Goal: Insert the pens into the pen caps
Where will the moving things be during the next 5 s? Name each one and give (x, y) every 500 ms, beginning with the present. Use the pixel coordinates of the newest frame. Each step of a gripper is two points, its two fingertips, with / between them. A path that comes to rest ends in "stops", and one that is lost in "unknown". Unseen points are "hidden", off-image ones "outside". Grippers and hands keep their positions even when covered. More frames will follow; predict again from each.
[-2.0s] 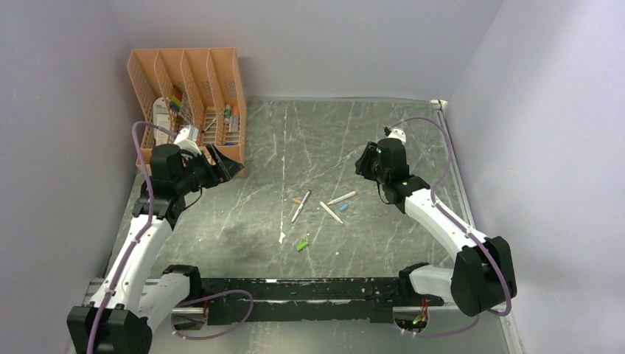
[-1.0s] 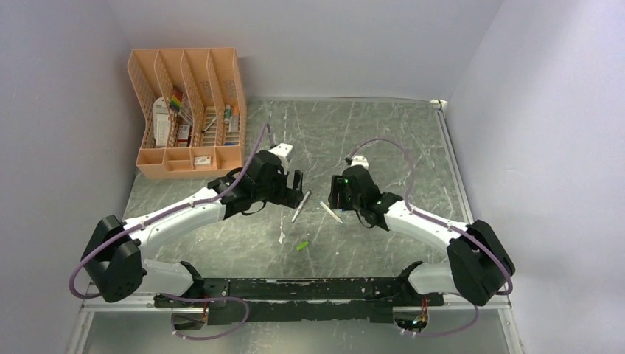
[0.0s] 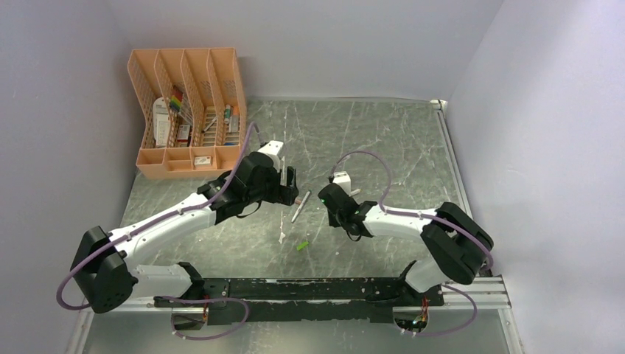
white pen with blue tip: hidden hidden hidden hidden (311, 185) (311, 185) (296, 174) (297, 170) (298, 168) (296, 172) (294, 181)
robot's left gripper: (273, 184)/(297, 191) (276, 185)/(299, 191) (300, 182)/(316, 186) (298, 180)/(314, 179) (301, 178)/(310, 177) (306, 176)/(306, 176) (289, 161)/(289, 161) (294, 157)/(294, 157) (293, 154)/(293, 154) (294, 158)/(295, 159) (288, 153)/(291, 158)
robot's right gripper: (331, 216)/(336, 215) (329, 212)/(331, 212) (316, 198)/(318, 198) (310, 197)/(312, 196) (308, 196)/(310, 195) (307, 196)/(313, 194) (307, 187)/(329, 183) (304, 174)/(313, 170) (296, 185)/(302, 177) (300, 184)/(301, 183) (301, 195)/(302, 193)

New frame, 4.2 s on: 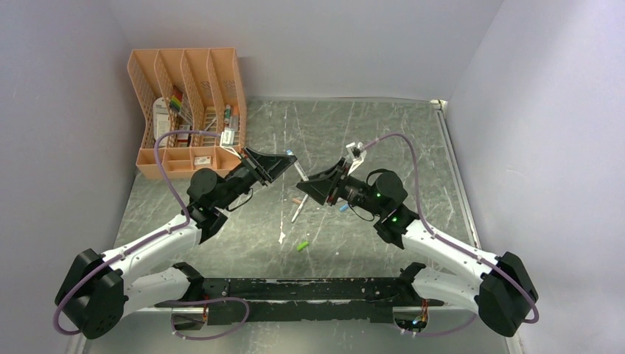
white pen with blue tip: (298, 167) (295, 176) (294, 182) (293, 182) (291, 173) (288, 165) (288, 152) (291, 153) (294, 153) (300, 163) (302, 177)
robot's left gripper: (294, 155)/(294, 155) (290, 154)/(294, 156) (291, 161)/(292, 167) (289, 172)/(290, 175) (288, 178)/(288, 178) (279, 160)/(279, 161) (278, 149)/(278, 149) (283, 150)/(283, 150) (281, 144)/(289, 151) (280, 143)/(285, 159) (294, 165)/(296, 179)
robot's right gripper: (298, 183)/(301, 179) (300, 185)/(301, 183) (300, 196)/(301, 194) (297, 195)/(297, 194) (296, 196)/(297, 194) (311, 175)/(323, 168) (301, 152)/(307, 151) (297, 152)/(299, 151) (296, 150)/(297, 149) (307, 160)/(308, 159) (305, 172)/(306, 171)

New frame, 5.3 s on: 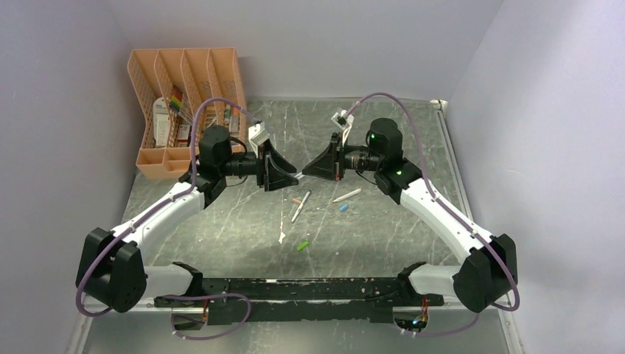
white pen with blue tip: (302, 174) (301, 171) (302, 167) (304, 161) (295, 157) (287, 148) (292, 154) (302, 161) (304, 162) (309, 164) (309, 164)
robot's left gripper: (296, 170)/(298, 182) (303, 181)/(303, 182) (303, 175)/(304, 181) (302, 172)/(303, 173) (296, 166)/(296, 167) (291, 156)/(292, 157) (302, 167)/(303, 168) (309, 165)/(309, 165) (310, 165)/(311, 166) (310, 161)/(316, 169) (312, 171)/(310, 182)
robot's right gripper: (304, 170)/(305, 168) (302, 167)/(302, 166) (301, 167)/(302, 165) (301, 164)/(313, 154) (350, 191)/(362, 195) (333, 196)/(341, 197) (305, 153)/(322, 152) (301, 151)/(310, 150) (302, 152)/(309, 151) (307, 152)/(309, 152) (306, 158)/(308, 157)

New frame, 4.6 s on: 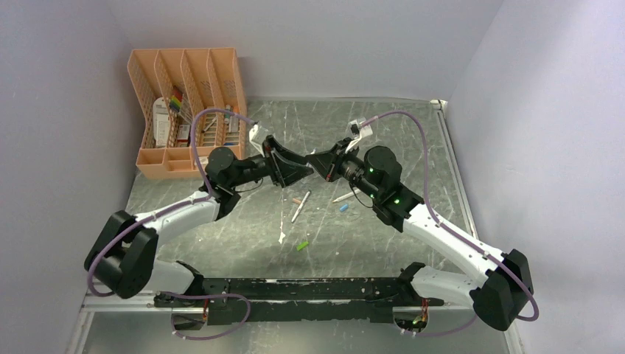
robot's left gripper: (309, 160)/(313, 169) (312, 175)/(309, 183) (314, 173)/(313, 178) (316, 174)/(316, 176) (316, 172)/(316, 174) (309, 167)/(310, 169) (307, 169)/(308, 171) stops
robot's right gripper: (308, 155)/(310, 155) (306, 159)/(307, 158) (305, 160)/(306, 159) (305, 160)/(306, 159) (306, 160)/(318, 152) (337, 177)/(350, 181) (350, 213)/(351, 213) (345, 215)/(346, 216) (340, 207)/(341, 208) (339, 200)/(342, 201) (339, 203)/(354, 203)

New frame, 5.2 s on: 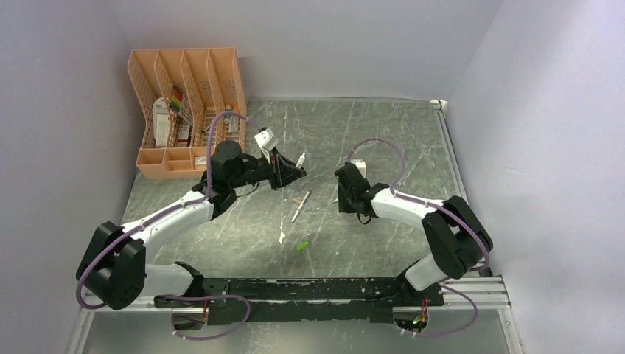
white pen with blue tip: (300, 161) (299, 161) (299, 161) (304, 167) (308, 171) (310, 169) (311, 167) (311, 168) (312, 168) (313, 167) (316, 165)
blue pen cap: hidden hidden hidden (331, 158) (324, 151) (314, 145) (313, 149) stops
robot's left gripper: (303, 169)/(305, 171) (302, 168)/(304, 170) (302, 168)/(304, 170) (307, 178)/(308, 180) (317, 179)/(318, 181) (318, 179)/(319, 181) (319, 175)/(319, 177) (320, 176)/(320, 178) (320, 177)/(321, 179) (320, 175)/(321, 177) (324, 168)/(325, 169)
robot's right gripper: (343, 205)/(354, 205) (343, 201)/(354, 200) (345, 200)/(347, 199) (338, 174)/(340, 174) (322, 141)/(324, 141) (315, 137)/(316, 137) (314, 143)/(315, 143) stops

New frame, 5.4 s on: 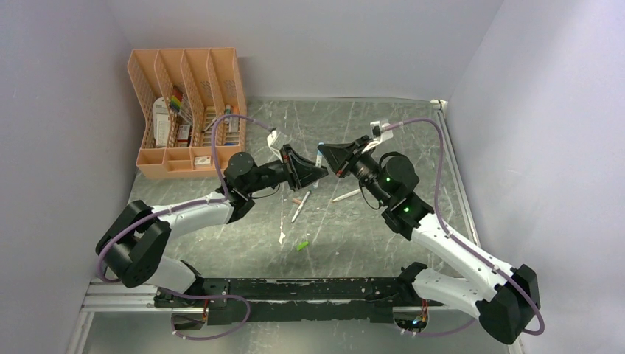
robot's left gripper: (326, 167)/(327, 169) (327, 165)/(327, 167) (332, 173)/(332, 176) (332, 176)/(332, 178) (334, 176)/(333, 179) (333, 175)/(333, 178) (336, 171)/(336, 173) (335, 175)/(334, 178) (334, 178)/(334, 180) (334, 177)/(333, 180) (323, 164)/(324, 166)
robot's right gripper: (320, 146)/(322, 145) (314, 157)/(326, 151) (313, 146)/(326, 138) (315, 144)/(320, 141) (315, 146)/(320, 143) (317, 146)/(319, 145) (322, 144)/(324, 143) (322, 150)/(324, 149) (322, 153)/(323, 152) (322, 154)/(326, 153) (343, 155)/(356, 153)

